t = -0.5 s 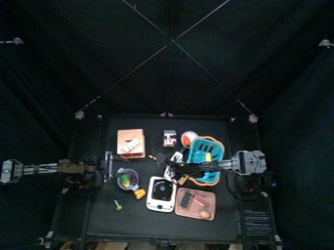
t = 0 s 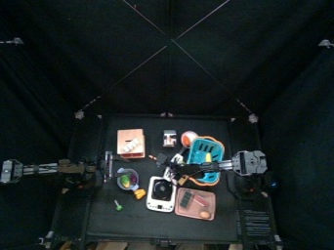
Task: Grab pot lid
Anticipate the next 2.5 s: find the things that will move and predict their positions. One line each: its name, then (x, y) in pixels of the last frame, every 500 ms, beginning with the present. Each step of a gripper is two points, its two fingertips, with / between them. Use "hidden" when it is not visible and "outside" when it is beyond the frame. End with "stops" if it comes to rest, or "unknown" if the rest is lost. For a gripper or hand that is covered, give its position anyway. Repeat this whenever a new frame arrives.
right gripper: (162, 156)/(157, 167) (161, 166)/(157, 178) (159, 176)/(157, 189) (161, 182)/(158, 194) stops

